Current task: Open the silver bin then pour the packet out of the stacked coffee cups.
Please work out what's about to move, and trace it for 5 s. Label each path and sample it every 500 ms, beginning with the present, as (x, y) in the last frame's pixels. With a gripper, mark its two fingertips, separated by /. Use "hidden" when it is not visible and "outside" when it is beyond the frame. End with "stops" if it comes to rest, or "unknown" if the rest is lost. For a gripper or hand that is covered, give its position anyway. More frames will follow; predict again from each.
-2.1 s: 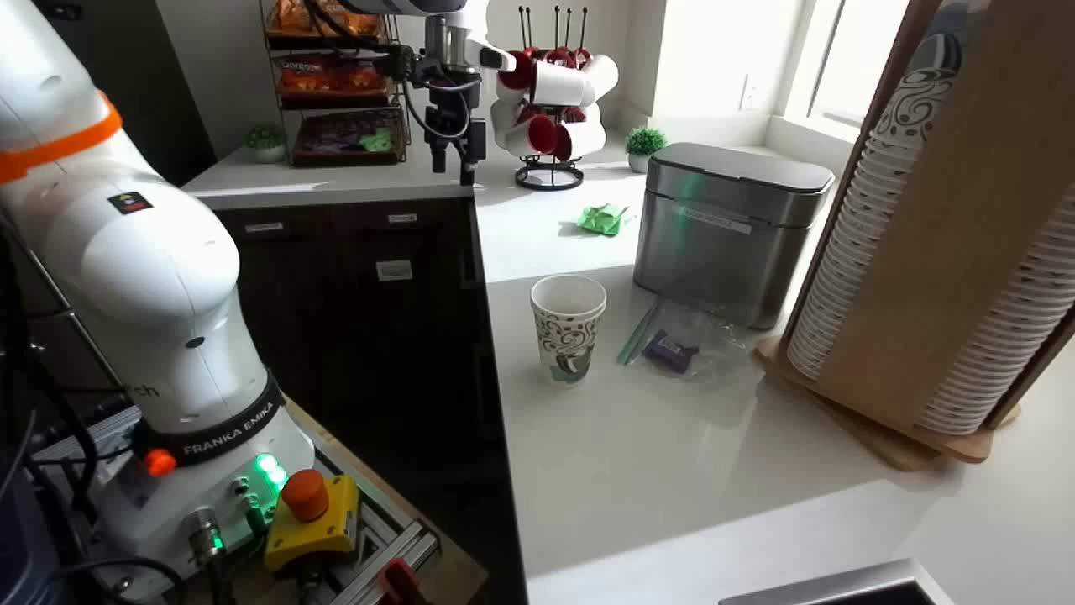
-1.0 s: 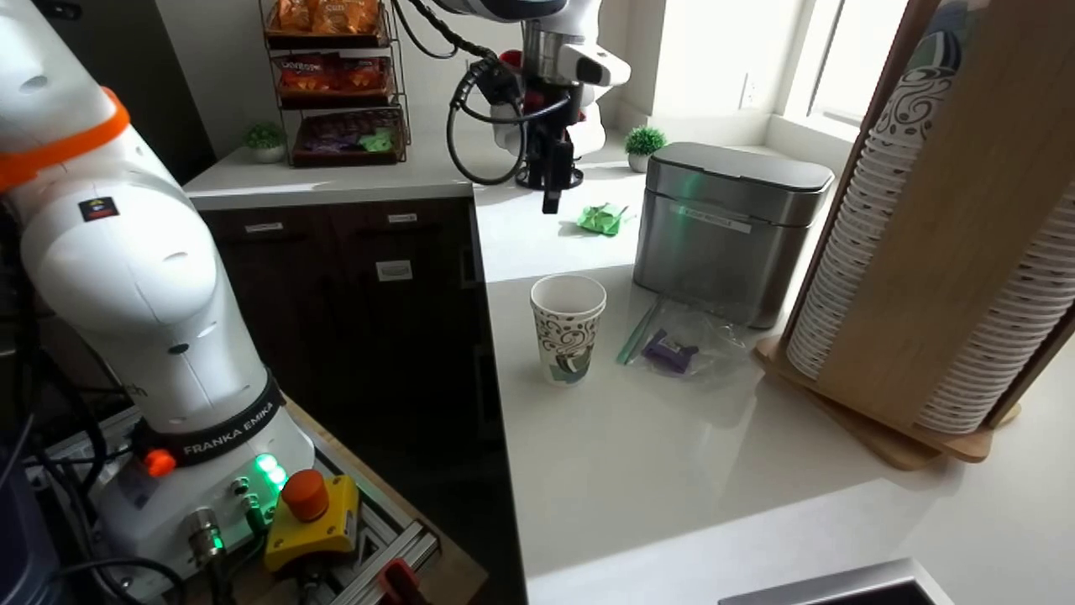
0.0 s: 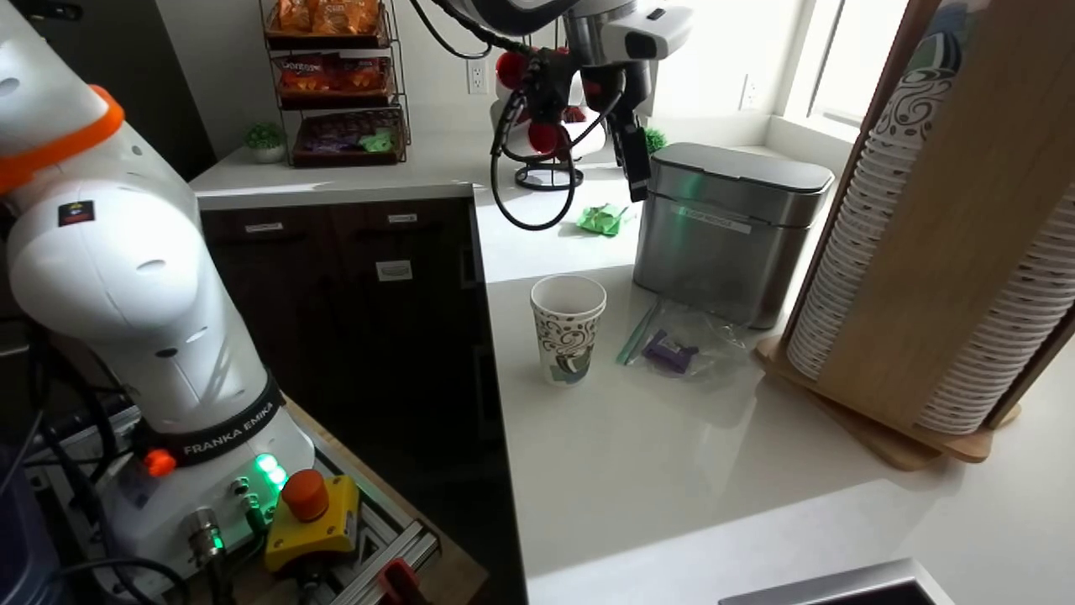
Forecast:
silver bin lid: (741, 166) (741, 166) (741, 166) (741, 166) (741, 166) (741, 166) (741, 166) (743, 164) (745, 161) (748, 152) (751, 143)
gripper: (640, 199)/(625, 166) (653, 199)/(641, 161) (666, 194)/(656, 155) (695, 186)/(690, 142) (702, 185)/(697, 140) (705, 184)/(700, 139) (711, 183)/(706, 138) (714, 181)/(707, 135) (716, 179)/(708, 134) (721, 168)/(712, 121) (740, 140)/(728, 93)

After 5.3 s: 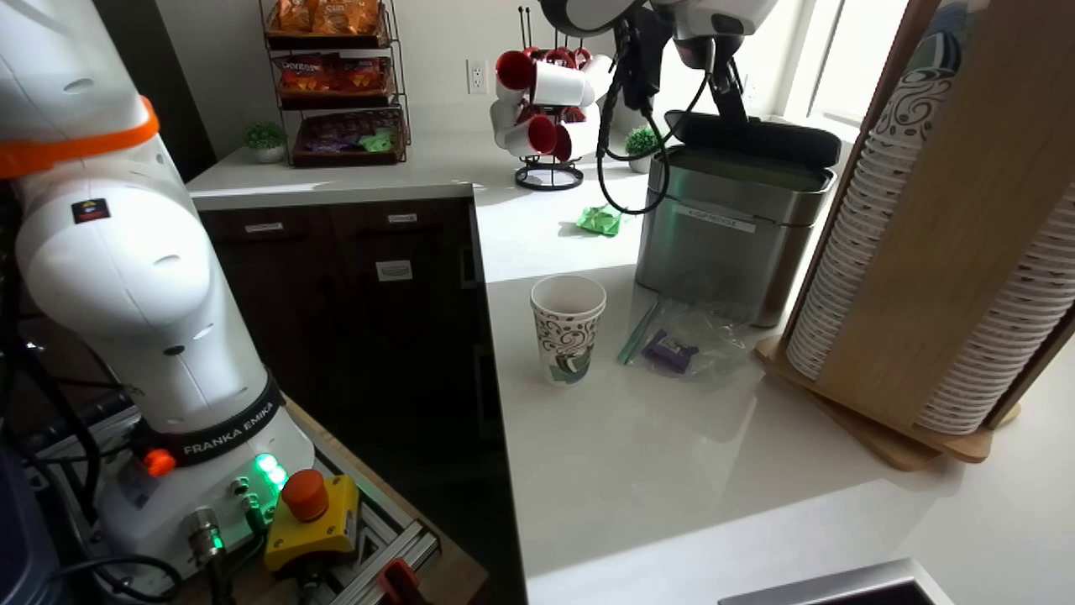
silver bin lid: (752, 138) (756, 132) (761, 126) (767, 121) stops
gripper: (739, 133)/(726, 87) (739, 124)/(726, 79) (749, 114)/(734, 70) (766, 94)/(749, 51) (777, 88)/(759, 47) (782, 79)/(764, 37) (786, 74)/(769, 33) (750, 88)/(730, 53) (709, 136)/(678, 108) (675, 180)/(634, 155) (648, 209)/(604, 185)

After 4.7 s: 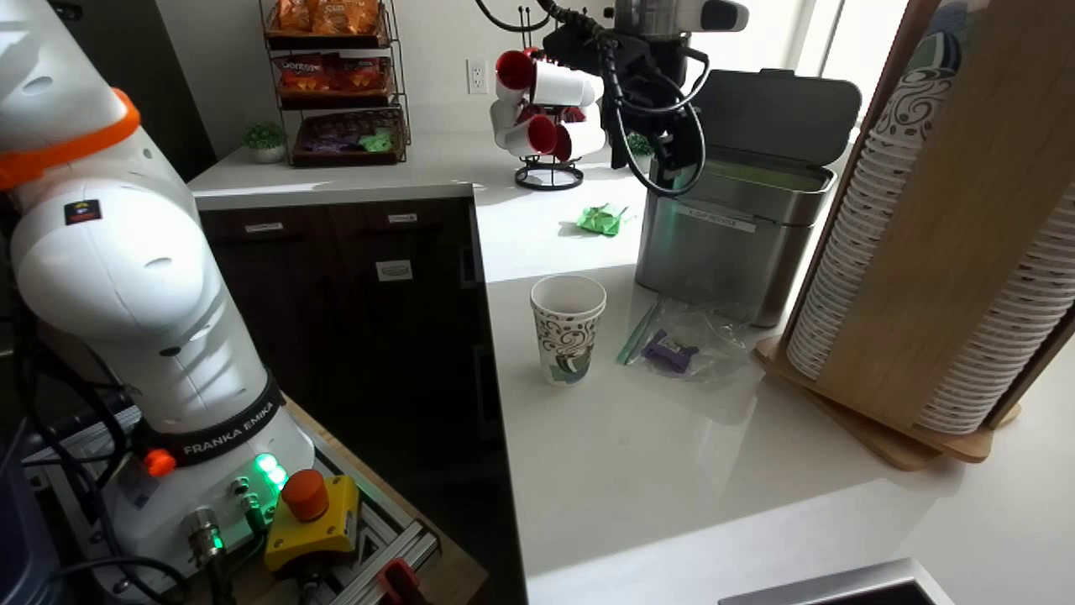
stacked patterned coffee cups: (568, 328) (568, 328) (568, 328) (568, 328) (568, 328) (568, 328) (568, 329) (554, 313) (539, 291) (528, 269) (532, 276)
purple packet: hidden hidden hidden hidden hidden hidden hidden hidden (537, 290) (527, 269) (530, 276)
gripper: (662, 196)/(620, 171) (628, 223)/(585, 198) (590, 244)/(552, 218) (583, 277)/(544, 249) (578, 289)/(540, 260) (561, 292)/(545, 279) (554, 288)/(552, 286) (553, 285)/(551, 283) (528, 252)/(527, 249) (524, 235)/(524, 232) (532, 243)/(532, 240)

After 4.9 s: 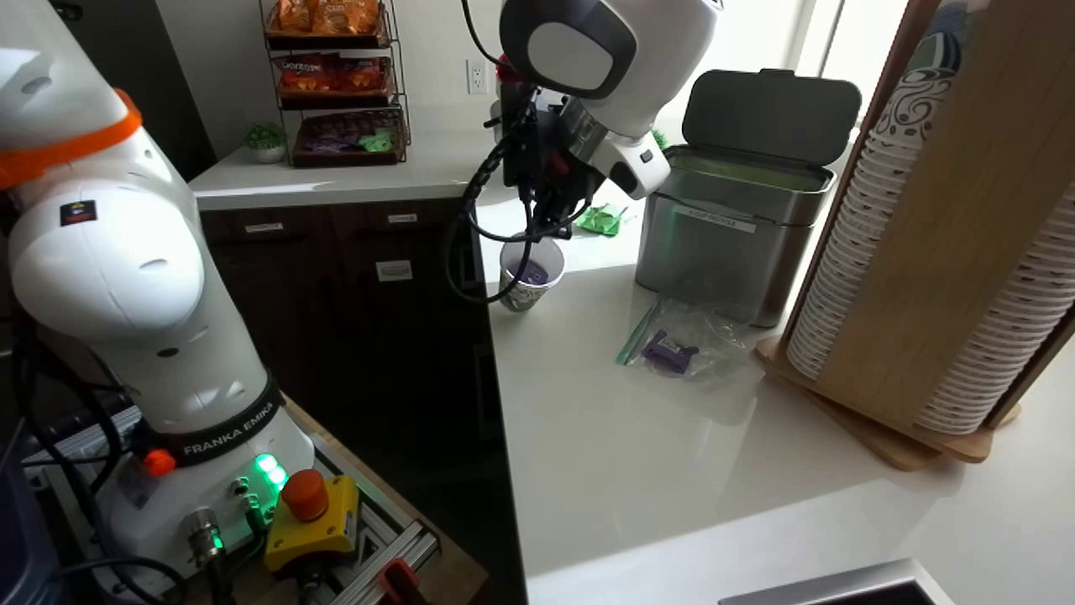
stacked patterned coffee cups: (531, 272) (535, 285) (539, 297) (542, 312) (544, 323) (562, 326) (565, 325) (565, 325) (566, 311) (568, 292) (563, 267)
purple packet: (529, 274) (531, 282) (534, 291) (537, 303) (540, 324) (557, 329) (562, 329) (564, 329) hidden hidden (564, 267)
gripper: (530, 242)/(530, 239) (538, 248)/(538, 245) (545, 262)/(545, 259) (556, 293)/(556, 290) (569, 315)/(569, 313) (596, 320)/(596, 317) (606, 316)/(608, 307) (591, 318)/(596, 286) (587, 300)/(601, 257) (591, 284)/(601, 258) (577, 256)/(578, 253)

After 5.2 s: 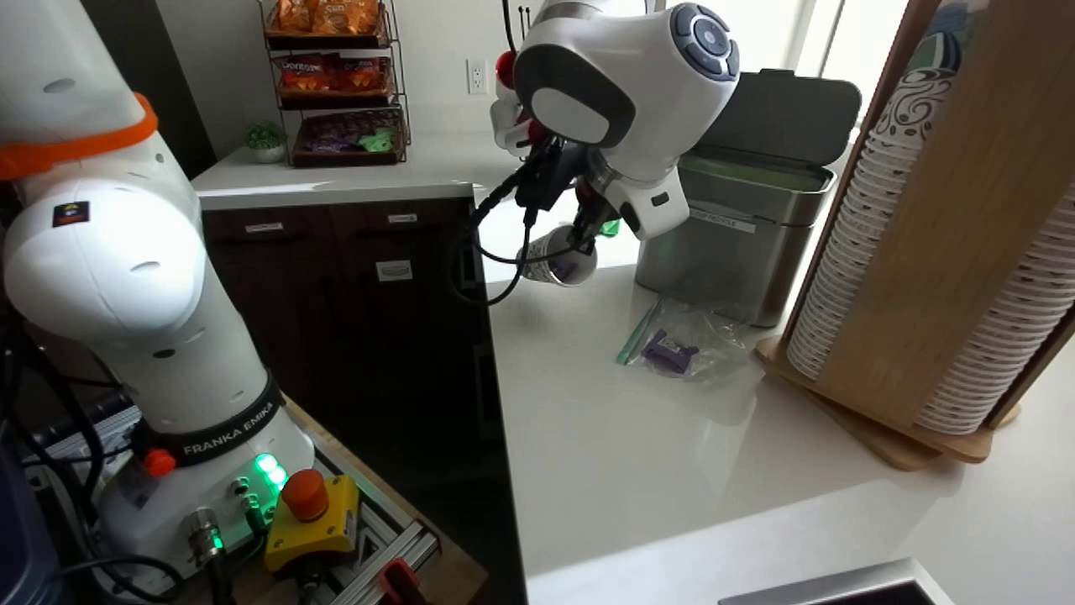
stacked patterned coffee cups: (558, 255) (545, 199) (527, 133) (526, 113) (536, 115) (553, 139) (572, 166) (594, 197) (616, 228) (617, 244) (600, 243)
purple packet: (564, 267) (558, 217) hidden (591, 302) (650, 400) (660, 417) stops
gripper: (571, 243)/(572, 241) (564, 185)/(565, 182) (553, 123)/(554, 119) (555, 102)/(556, 98) (564, 100)/(565, 96) (590, 127)/(590, 123) (593, 146)/(593, 143) (601, 173)/(600, 171) (611, 209)/(609, 209) (609, 223)/(607, 223) (591, 218)/(590, 217)

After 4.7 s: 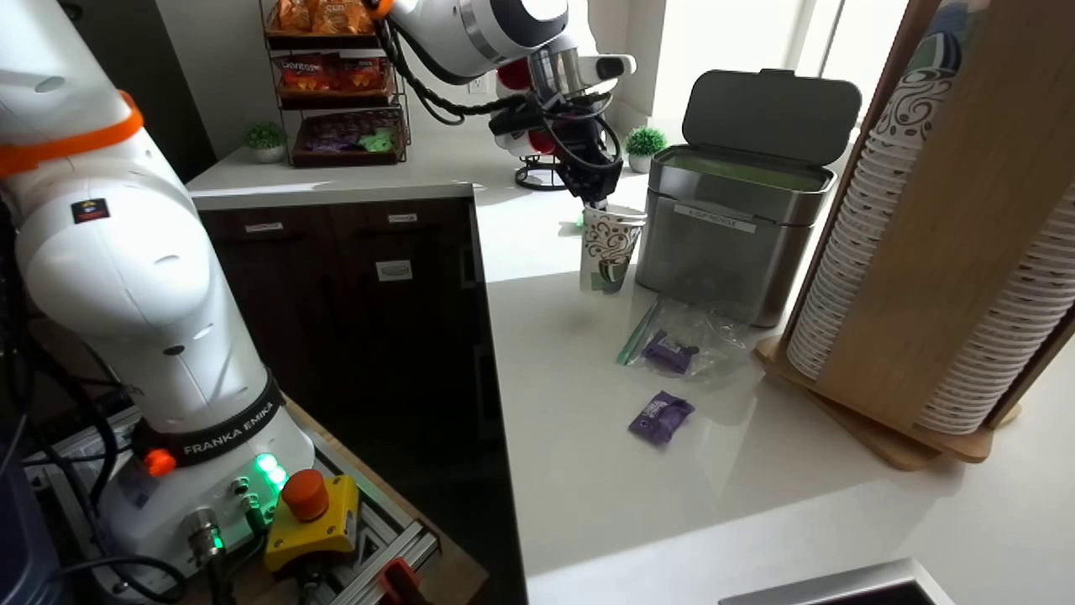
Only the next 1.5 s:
stacked patterned coffee cups: (610, 247) (596, 241) (590, 257) (590, 257)
gripper: (602, 224)/(600, 224) (590, 216)/(589, 216) (595, 219)/(583, 214) (605, 208)/(581, 195)

